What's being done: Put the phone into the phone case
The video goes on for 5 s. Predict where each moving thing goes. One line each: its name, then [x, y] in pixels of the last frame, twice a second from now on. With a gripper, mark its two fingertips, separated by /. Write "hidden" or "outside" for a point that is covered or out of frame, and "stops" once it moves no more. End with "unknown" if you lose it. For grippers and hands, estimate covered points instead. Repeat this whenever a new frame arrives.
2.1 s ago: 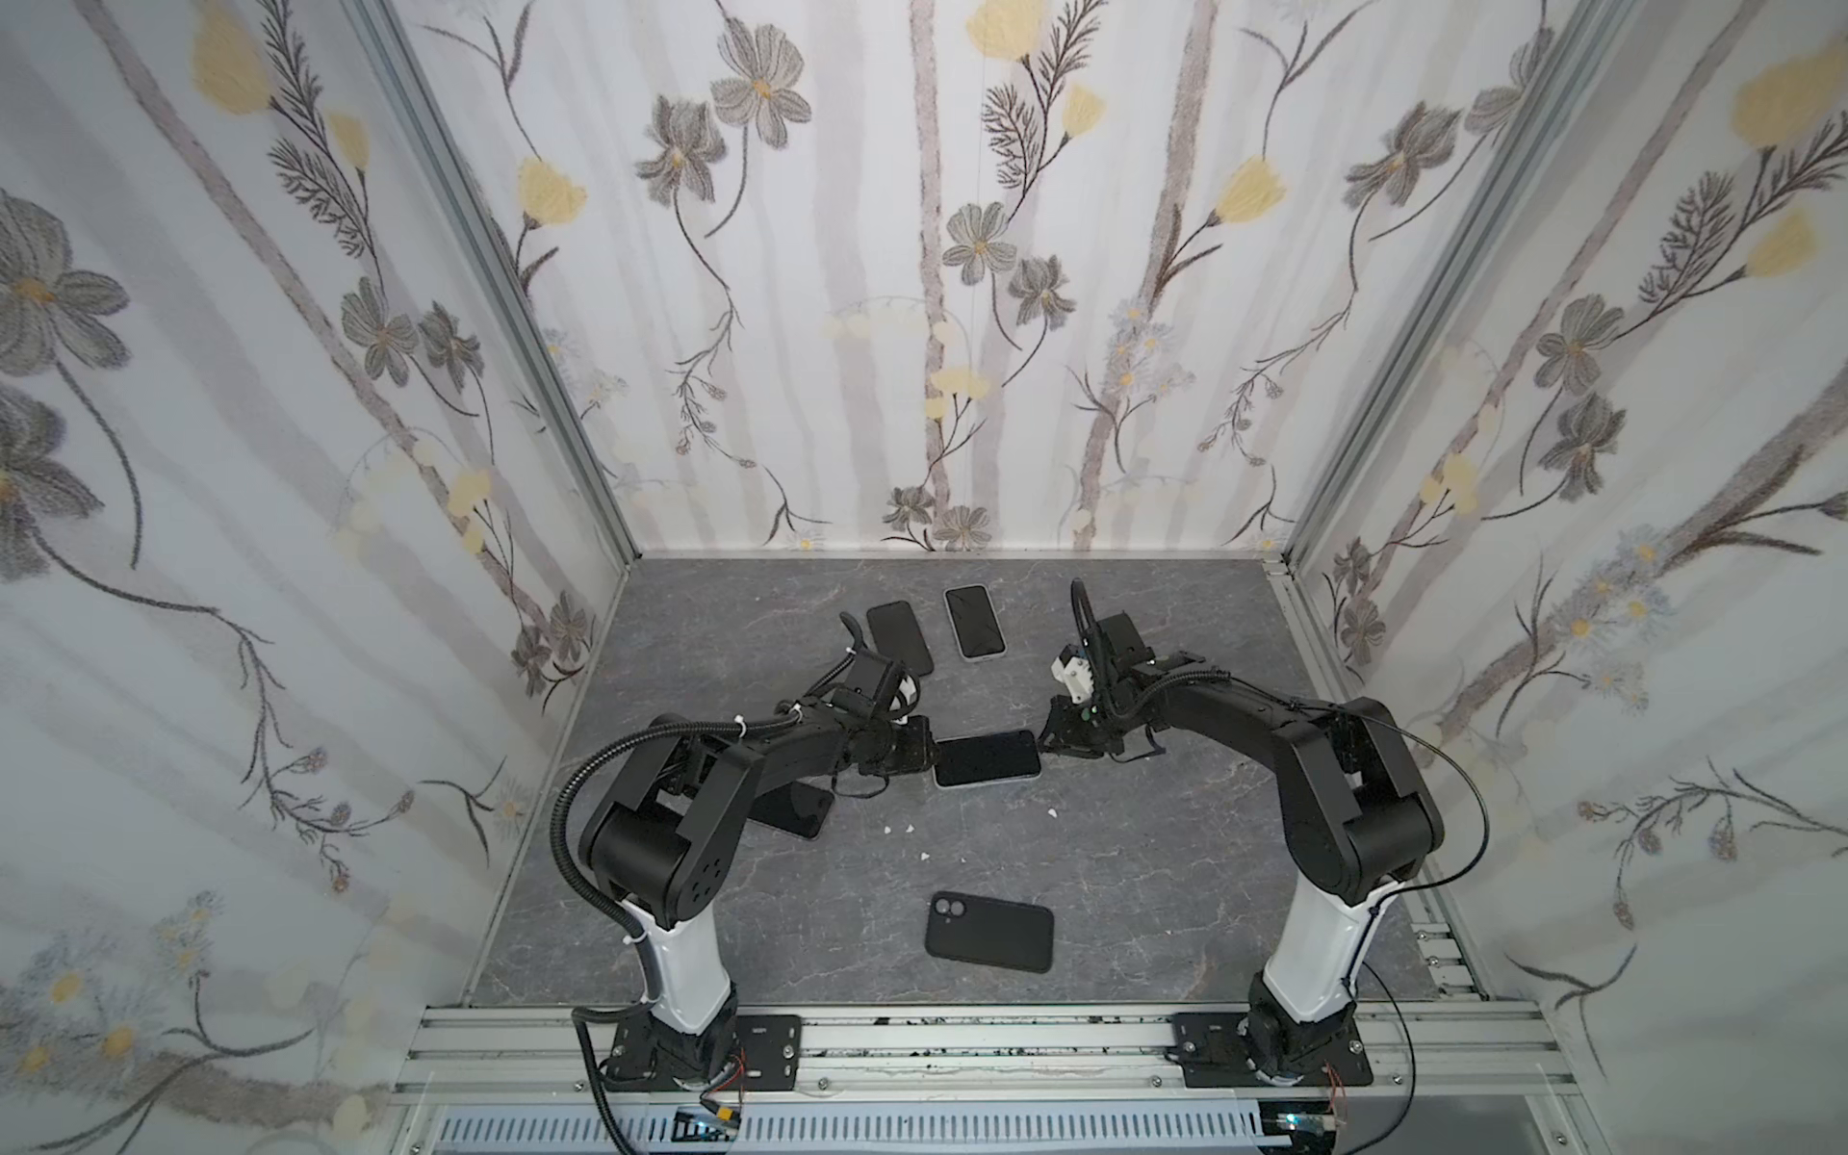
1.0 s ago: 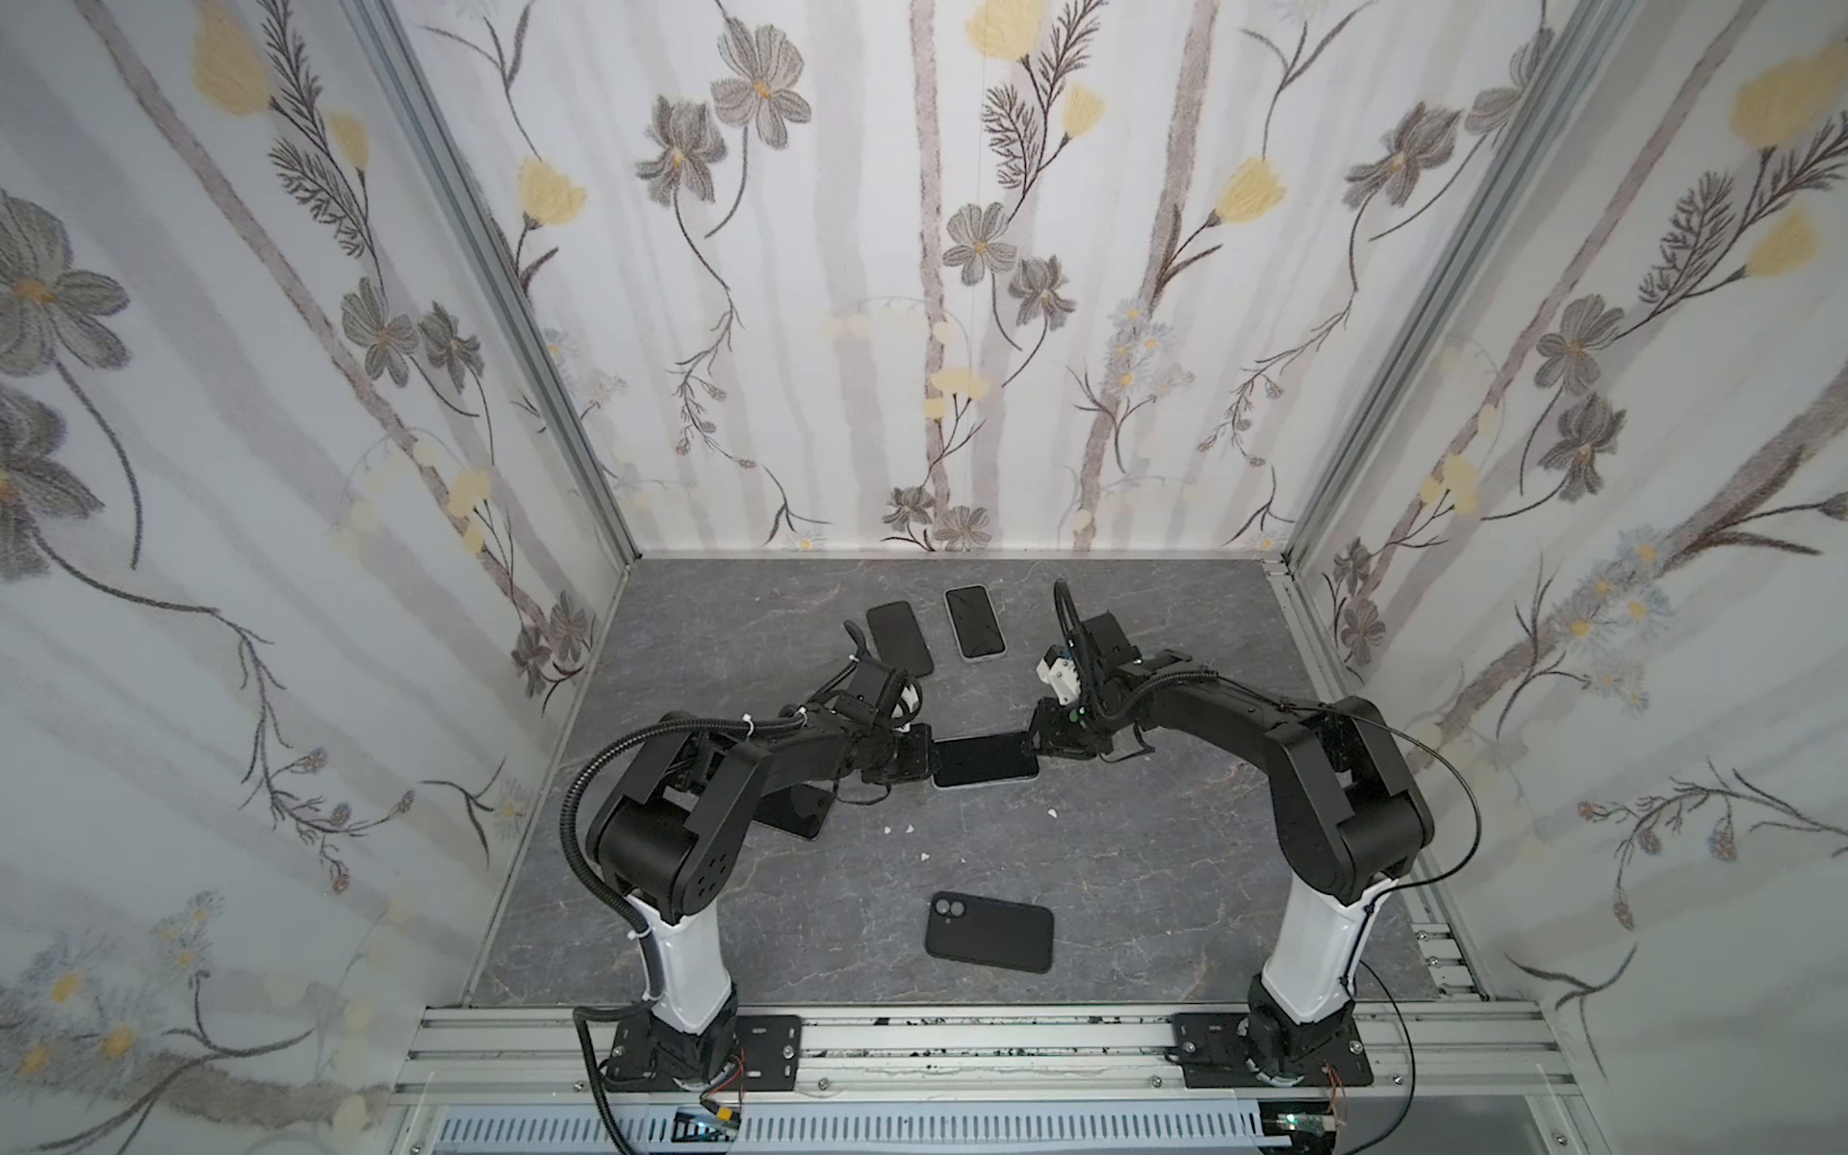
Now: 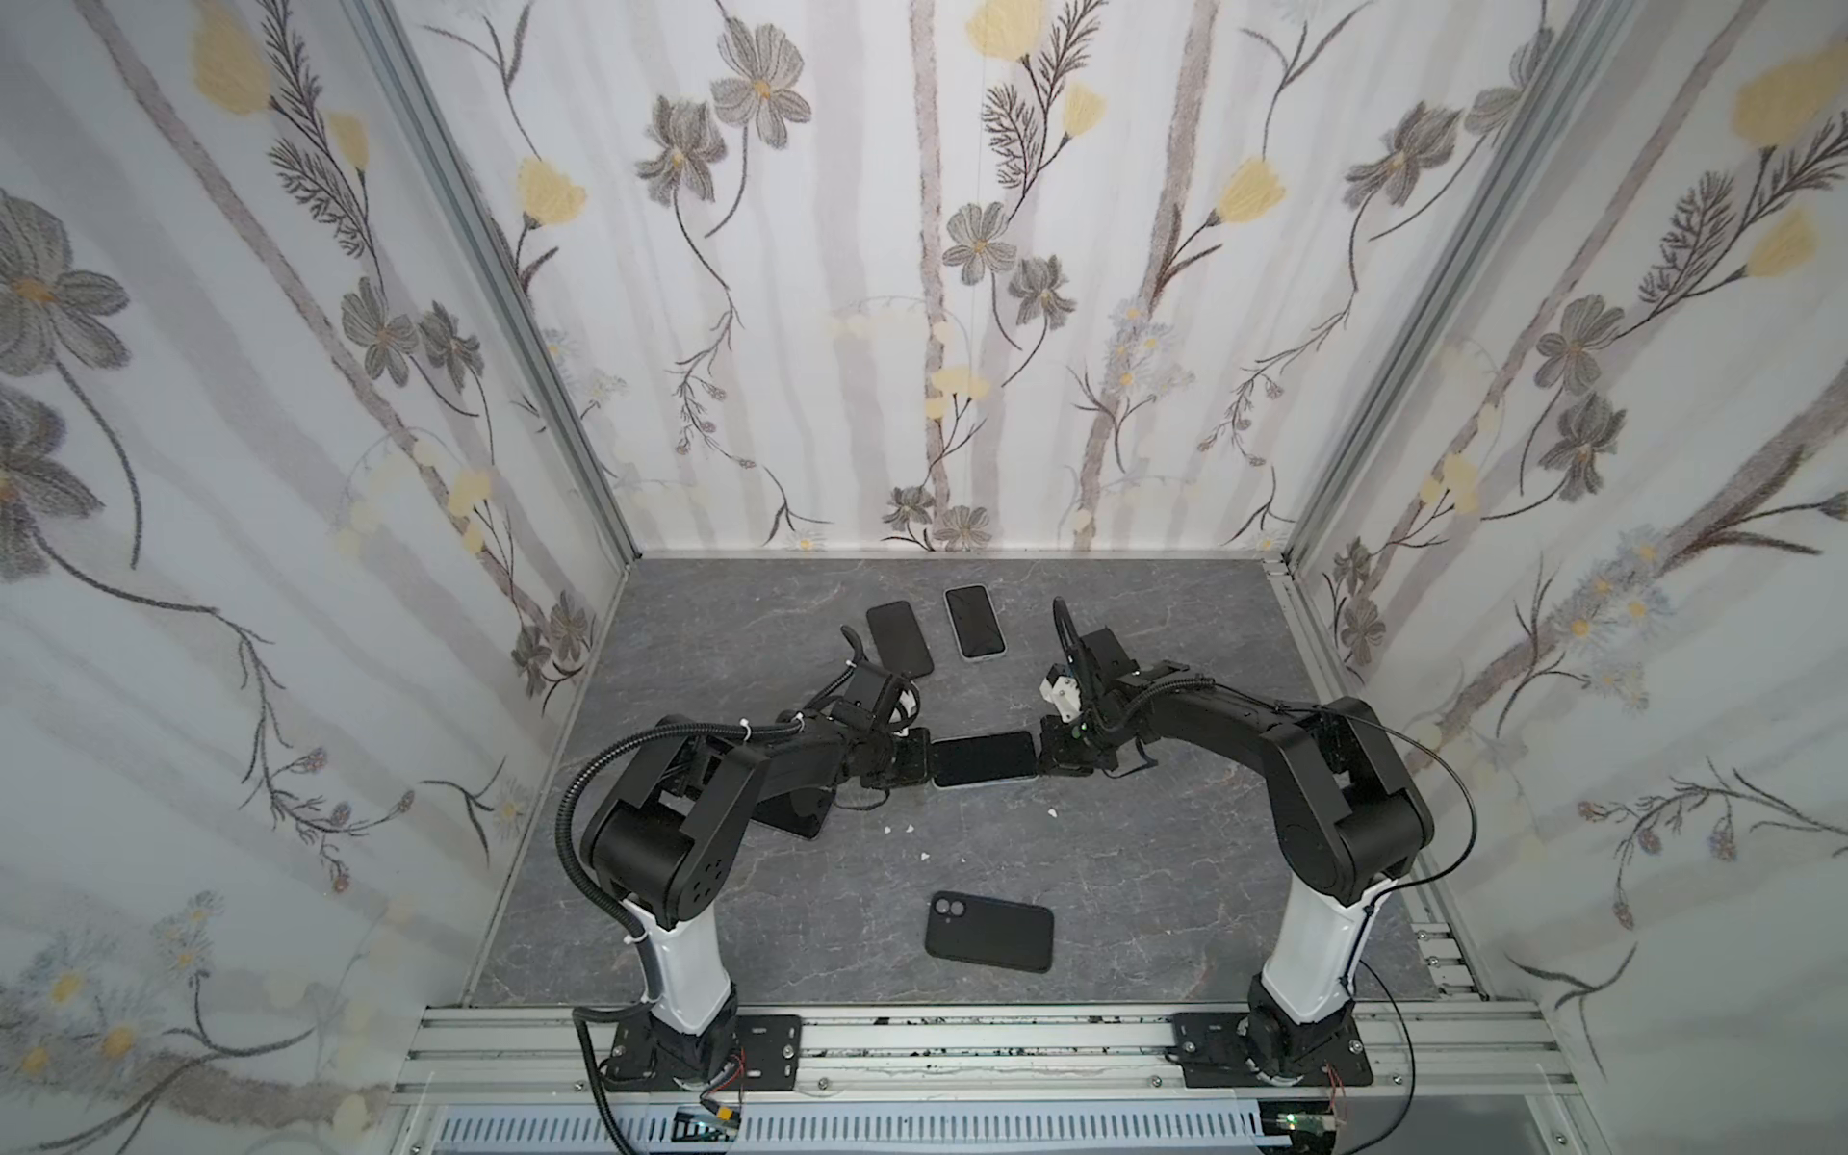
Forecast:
robot's left gripper: [929, 771]/[939, 769] [929, 771]/[938, 770] [930, 771]/[939, 770] [928, 740]/[938, 738] [931, 687]/[945, 686] [918, 706]/[940, 706] [925, 730]/[943, 728] [928, 742]/[944, 739] [931, 750]/[945, 747] stops
robot's right gripper: [1038, 770]/[1041, 771] [1039, 773]/[1042, 773] [1039, 777]/[1042, 777] [1037, 722]/[1047, 722] [1043, 675]/[1057, 673] [1050, 669]/[1079, 662] [1036, 671]/[1052, 669] [1029, 724]/[1041, 723] [1030, 734]/[1035, 733] stops

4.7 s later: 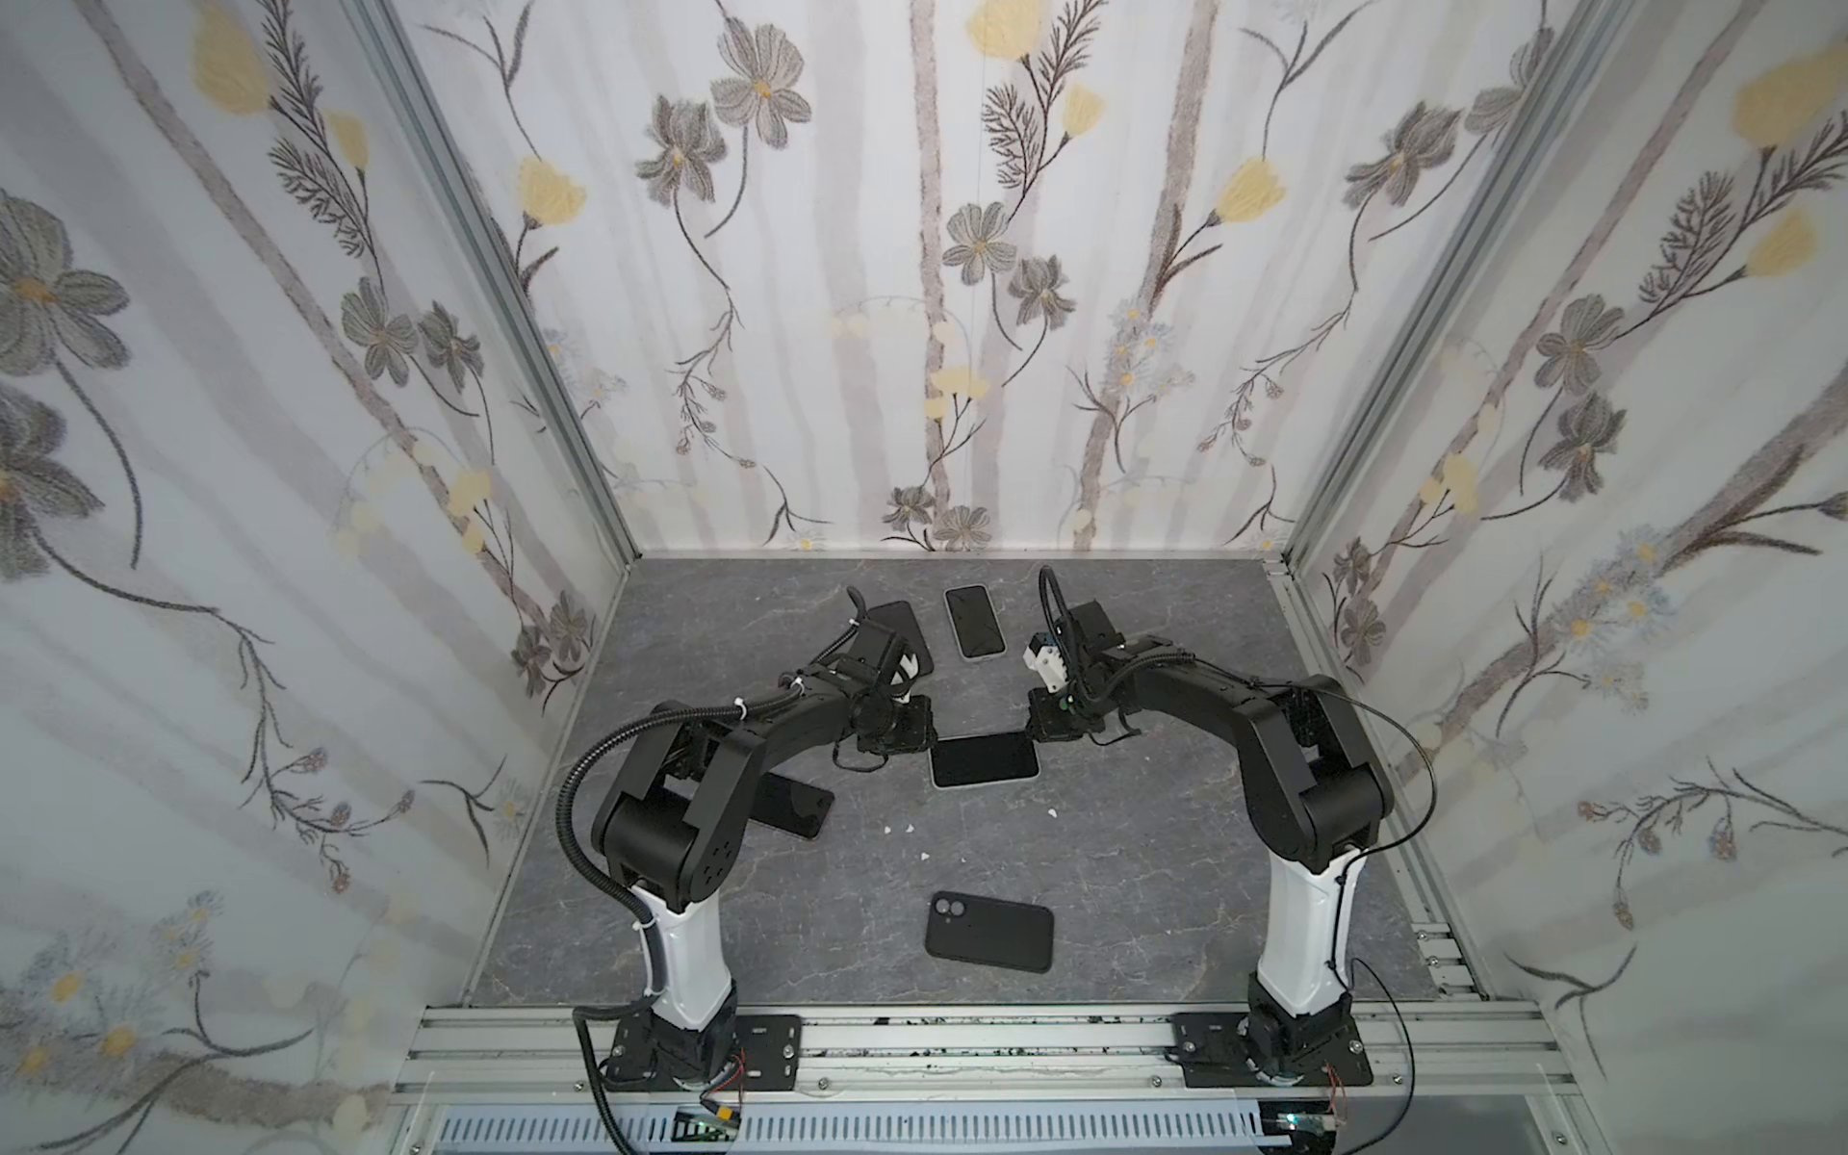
phone in light-edged case: [985, 759] [985, 759] [983, 759] [980, 761] [979, 762] [979, 762] [979, 762] [979, 762] [1025, 741] [1074, 719] [1078, 670]
robot's left gripper: [924, 741]/[938, 740] [930, 758]/[944, 757] [929, 759]/[942, 759] [929, 752]/[942, 752] [910, 675]/[934, 680] [862, 640]/[926, 681] stops
robot's right gripper: [1028, 734]/[1031, 734] [1027, 736]/[1029, 736] [1023, 741]/[1025, 741] [1020, 734]/[1024, 733] [991, 679]/[1014, 663] [990, 723]/[1017, 667] [971, 785]/[984, 723] [977, 799]/[988, 741] [982, 785]/[993, 745] [1062, 733]/[1093, 709] [1059, 664]/[1097, 655]

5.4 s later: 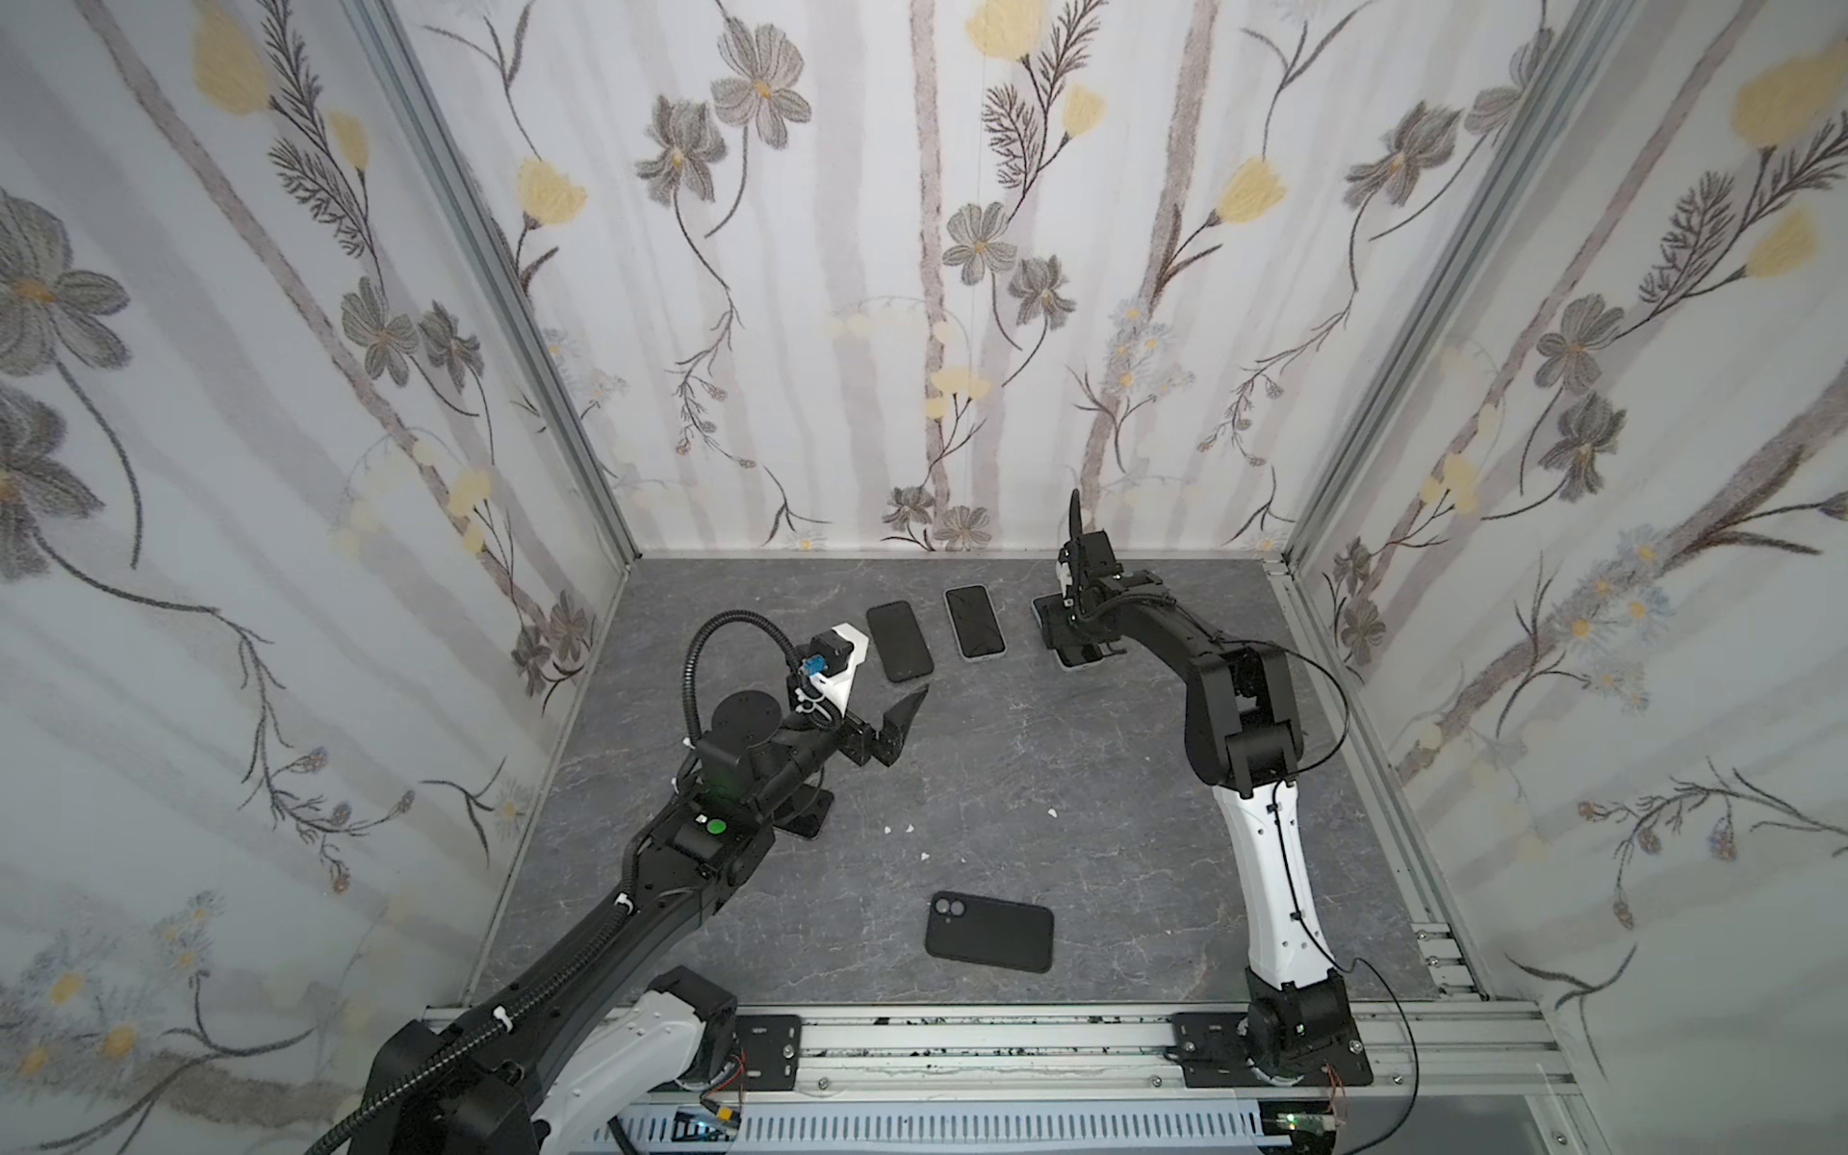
black phone case: [990, 930] [990, 930] [990, 930] [990, 930] [990, 930] [990, 929] [989, 905] [991, 853] [984, 810] [976, 794] [976, 794]
robot's left gripper: [854, 639]/[922, 685] [853, 638]/[921, 683] [847, 634]/[917, 678] [835, 639]/[907, 686] [820, 705]/[888, 757] [825, 743]/[888, 796] [821, 741]/[885, 791] [814, 735]/[881, 783] [809, 734]/[877, 781] [782, 721]/[857, 759] [695, 685]/[781, 684]
robot's right gripper: [1050, 634]/[1089, 629] [1041, 623]/[1090, 619] [1043, 577]/[1101, 573] [995, 776]/[1030, 731] [983, 902]/[994, 841] [984, 910]/[994, 853] [995, 878]/[1004, 827] [997, 822]/[1006, 778] [978, 775]/[984, 733] [954, 740]/[966, 689] [893, 747]/[930, 681]

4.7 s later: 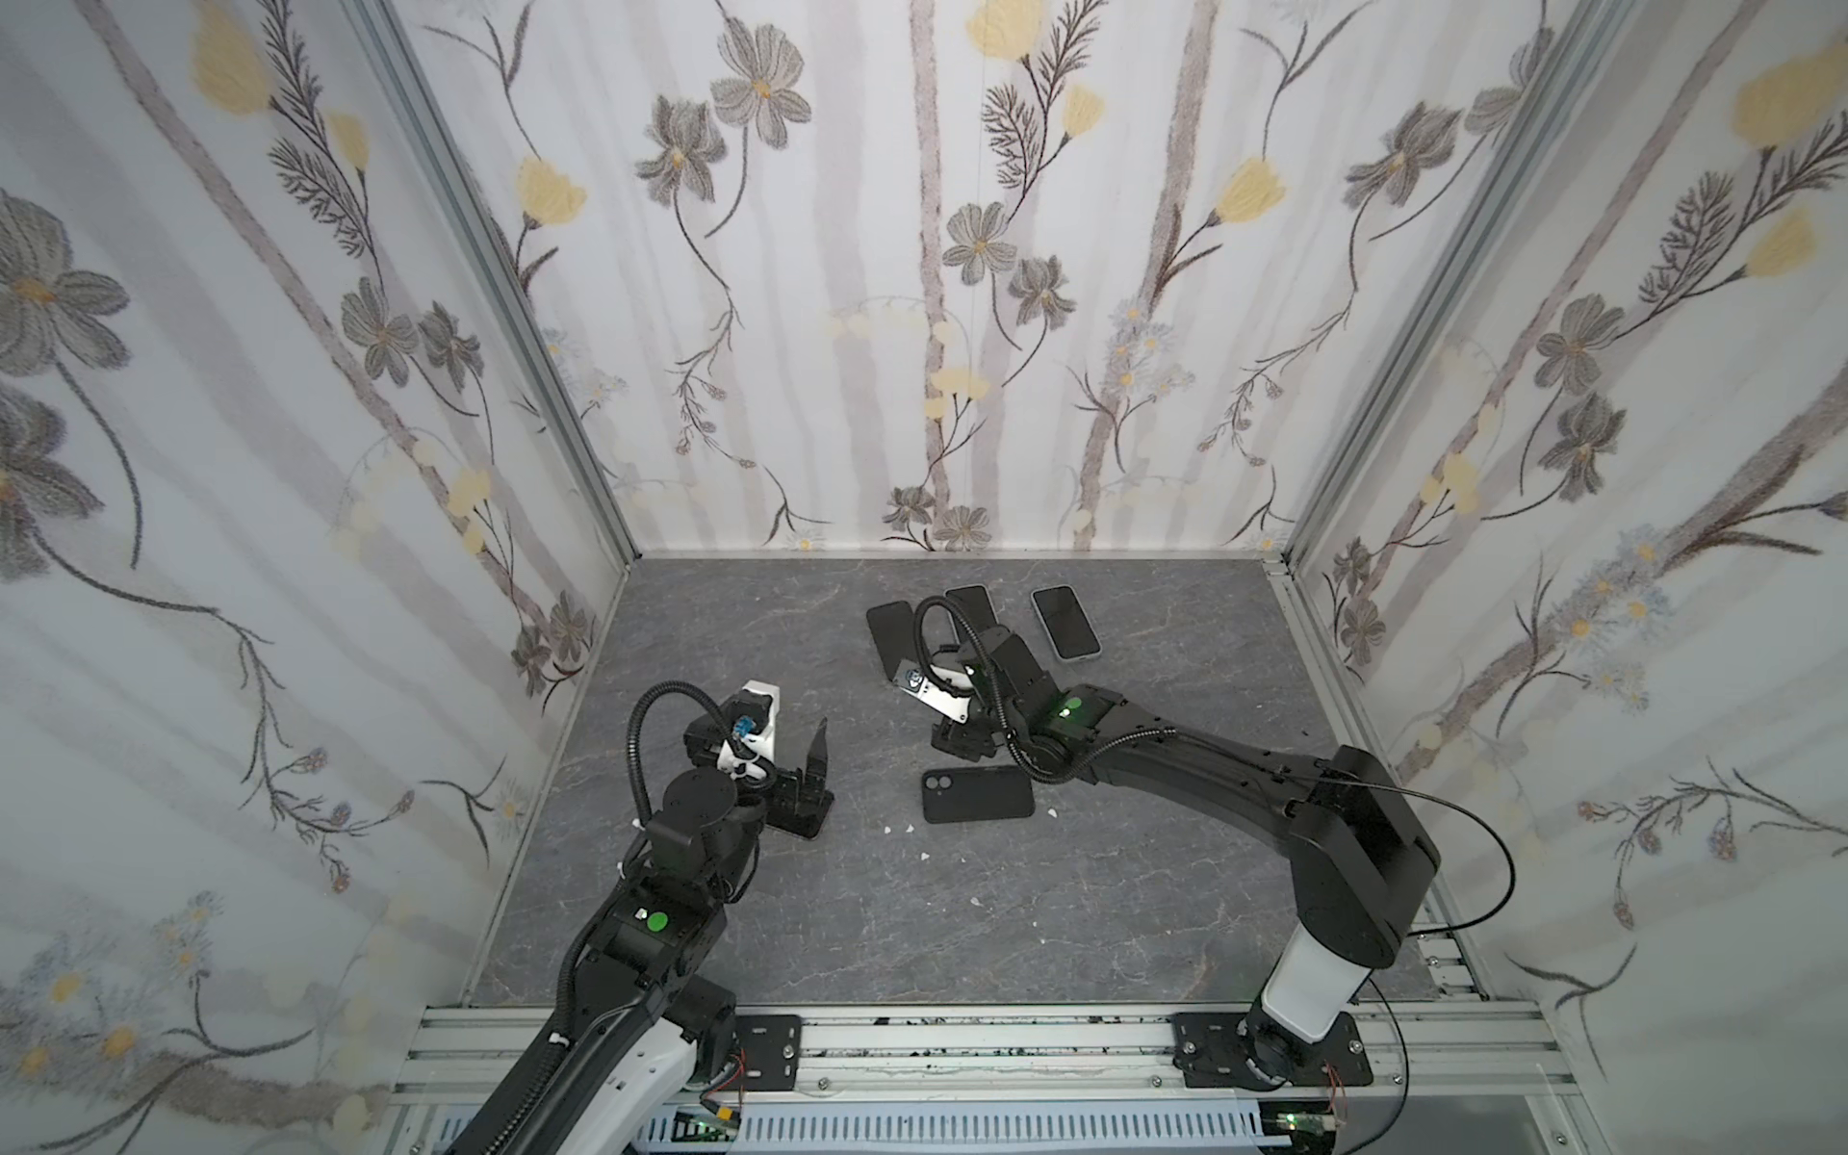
black phone with pink rim: [780, 800] [780, 800] [774, 800] [774, 804] [782, 811] [808, 823] [843, 837] [868, 806] [890, 765] [907, 739] [910, 728]
robot's left gripper: [736, 702]/[820, 722] [681, 677]/[764, 665] [681, 700]/[750, 670] [675, 694]/[745, 664] [673, 693]/[742, 662] [682, 694]/[750, 665] [698, 698]/[764, 671] [751, 697]/[807, 680] [833, 705]/[868, 701] [863, 710]/[882, 708] [875, 707]/[880, 706]
robot's right gripper: [936, 724]/[959, 665] [856, 776]/[895, 711] [775, 812]/[810, 750] [759, 832]/[790, 774] [771, 830]/[791, 786] [818, 852]/[838, 807] [844, 863]/[865, 819] [857, 841]/[881, 798] [887, 792]/[914, 752] [900, 766]/[931, 727] [903, 763]/[934, 723]

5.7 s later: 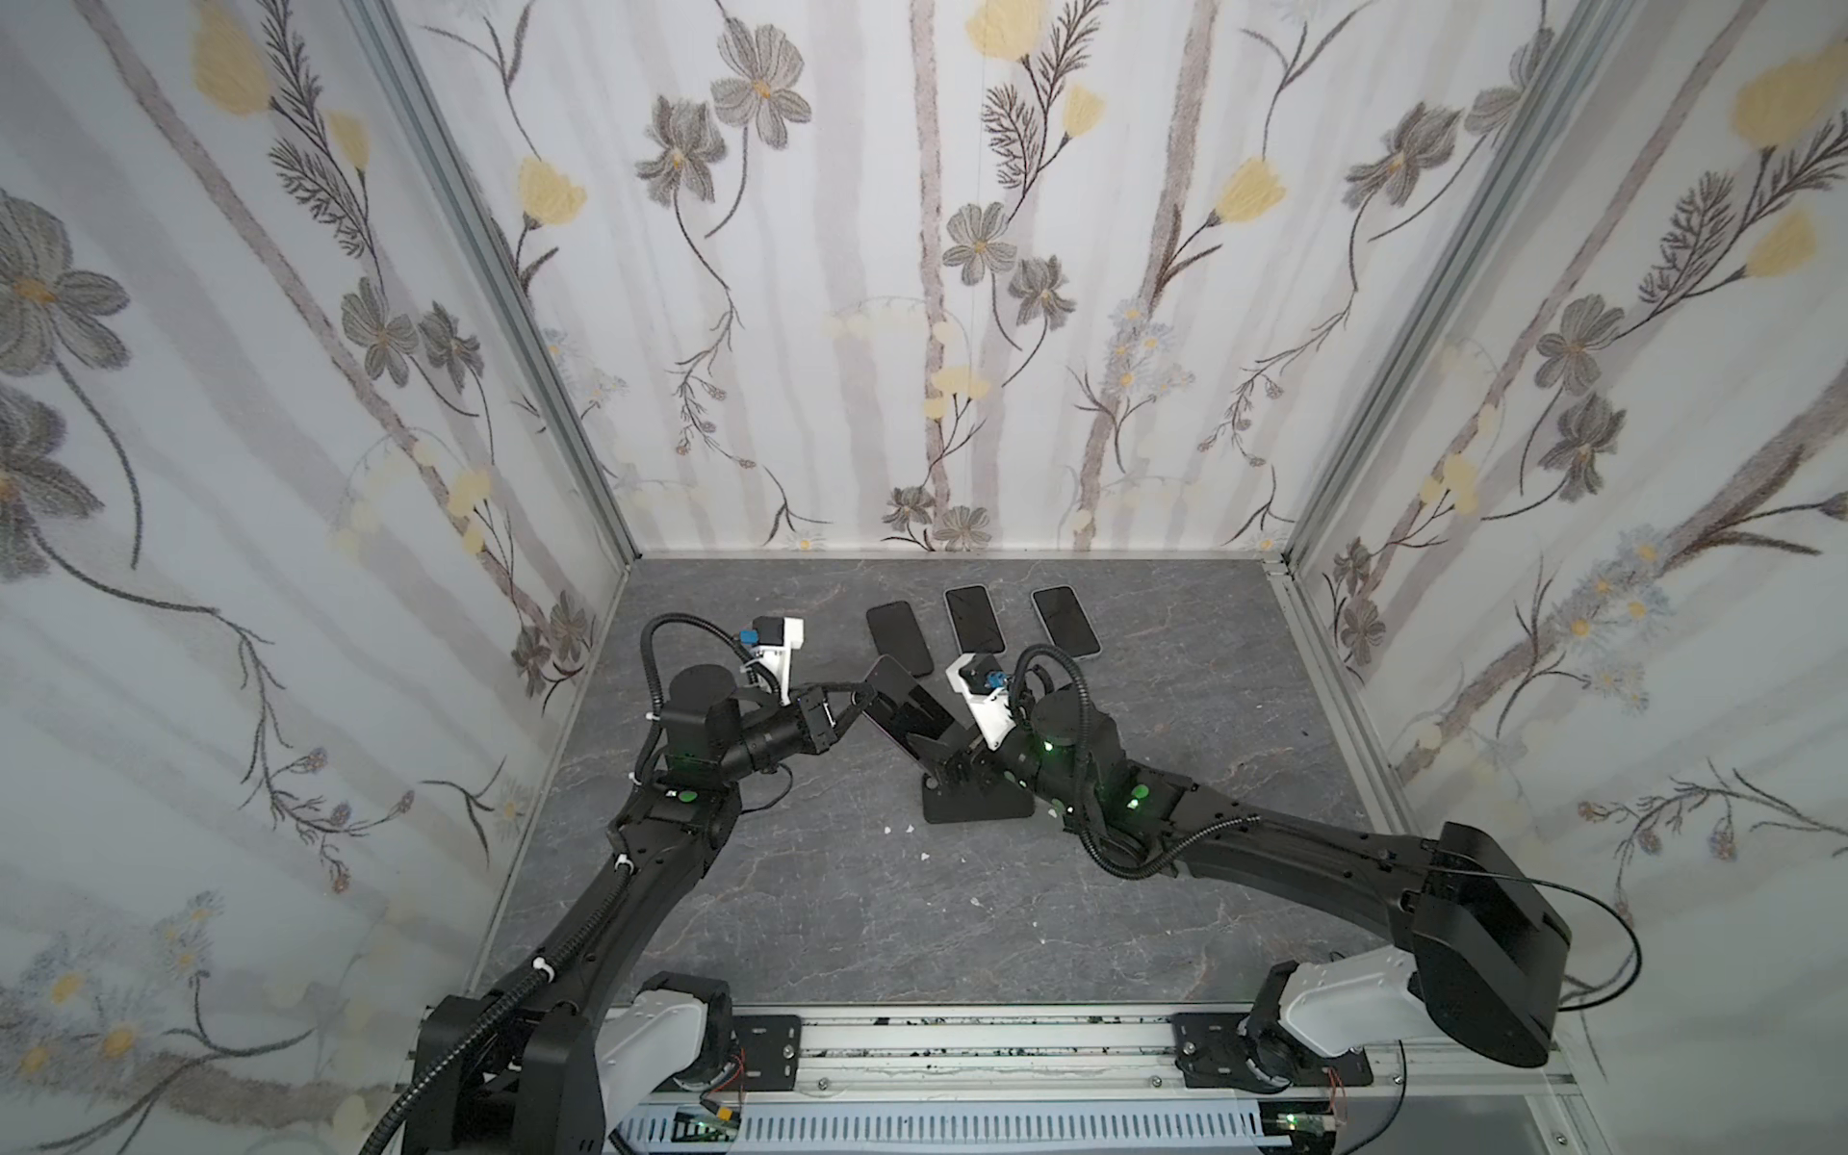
black phone with pink rim: [913, 713] [919, 686] [926, 656] [931, 639] [949, 631] [992, 611] [1018, 648] [1007, 707] [983, 758] [974, 769] [974, 773]
robot's left gripper: [869, 686]/[871, 686] [822, 620]/[822, 621] [841, 619]/[840, 621] [846, 625]/[846, 628] [846, 622]/[847, 628] [796, 616]/[832, 629] [831, 688]/[875, 684] [873, 753]/[906, 745] [893, 769]/[923, 759] [901, 776]/[931, 766] [908, 781]/[938, 769]
robot's right gripper: [911, 736]/[966, 684] [986, 674]/[1031, 644] [991, 664]/[999, 638] [989, 664]/[988, 650] [987, 658]/[987, 655] [1041, 630]/[1042, 628] [1062, 640]/[1064, 639] [1032, 719]/[1034, 719] [1011, 745]/[1013, 746] [1002, 756]/[1004, 757] [1001, 757]/[1003, 758]

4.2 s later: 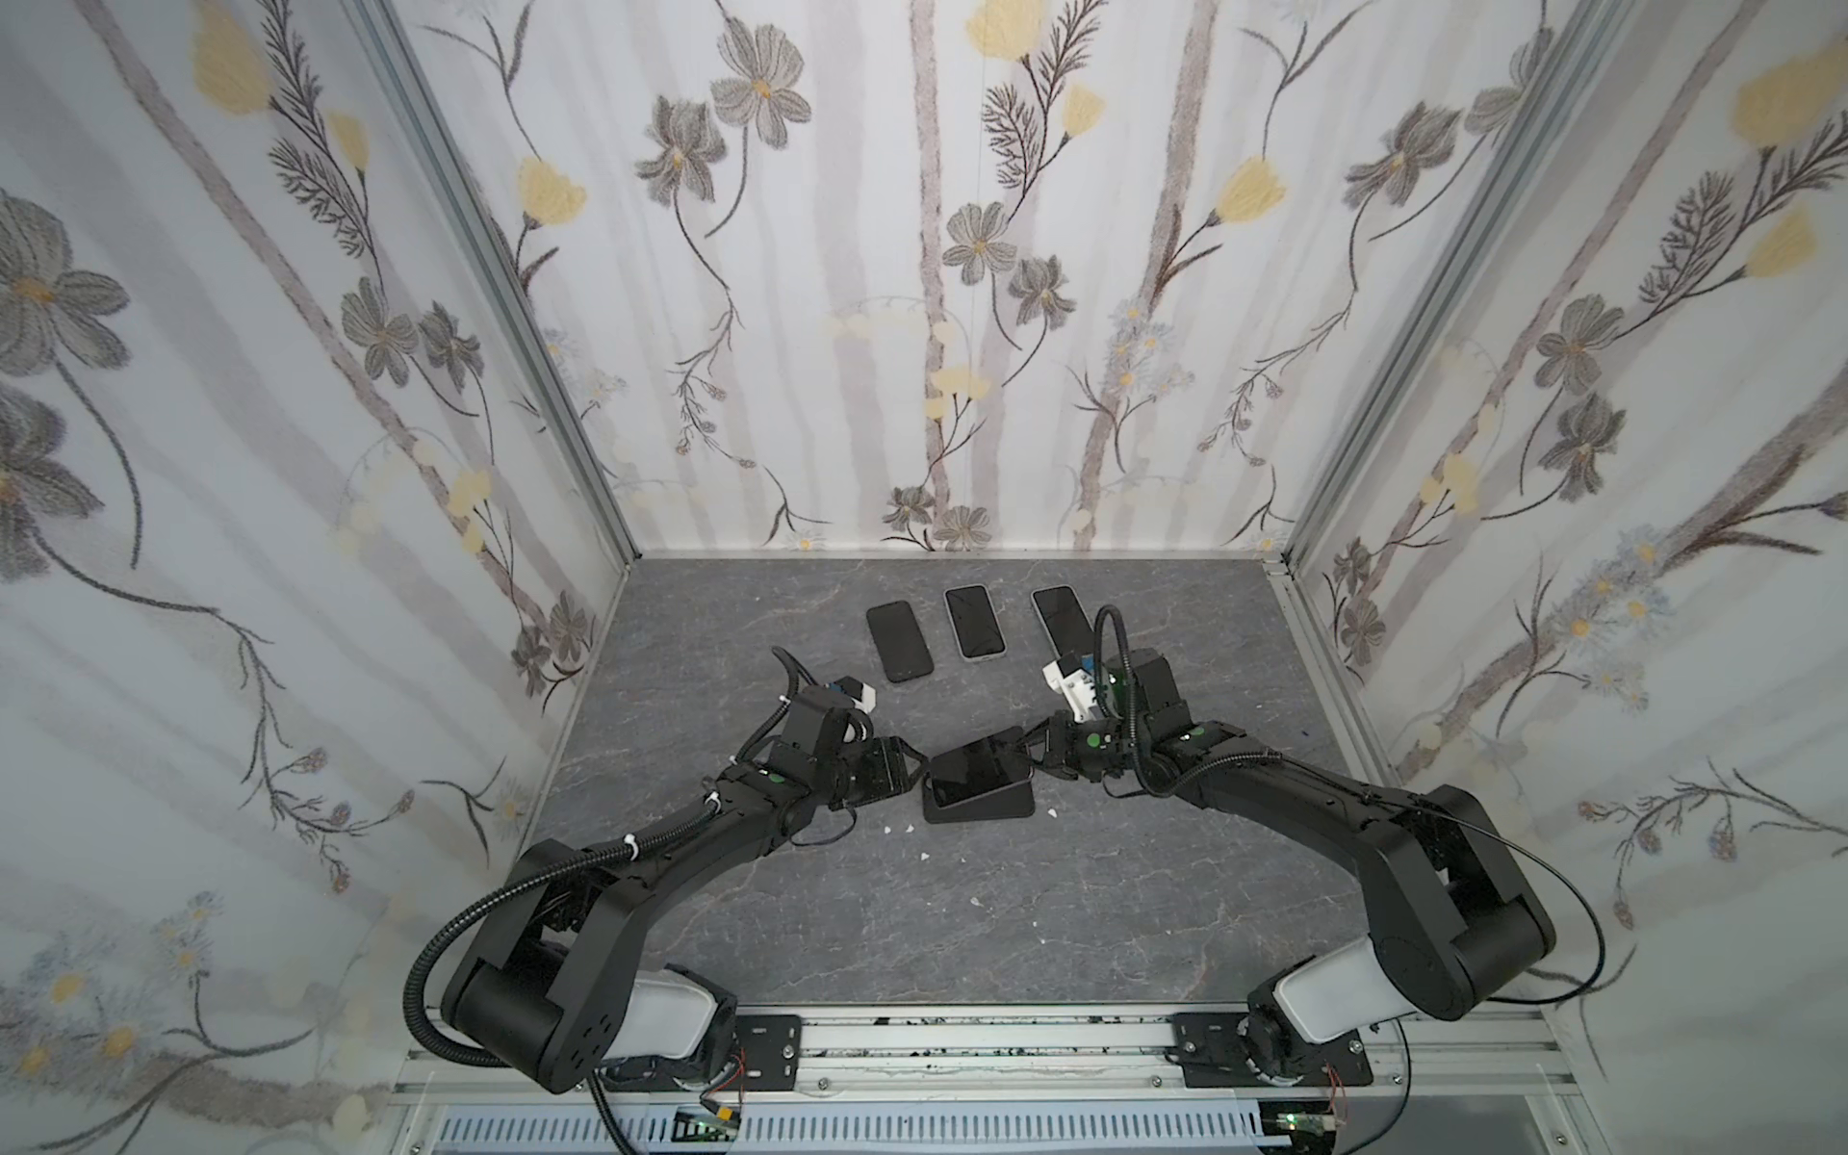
robot's left gripper: [896, 773]/[927, 763] [905, 776]/[935, 765] [910, 784]/[939, 773] [914, 785]/[943, 774] [916, 786]/[938, 778] [915, 795]/[938, 786] stops
robot's right gripper: [1007, 752]/[1009, 752] [1001, 755]/[1003, 756] [1001, 757]/[1003, 758] [1005, 761]/[1006, 762] [1005, 767]/[1006, 768] [1005, 773]/[1007, 774] [1007, 779]/[1008, 780] [1010, 784]/[1012, 785] [1018, 789]/[1026, 795] stops

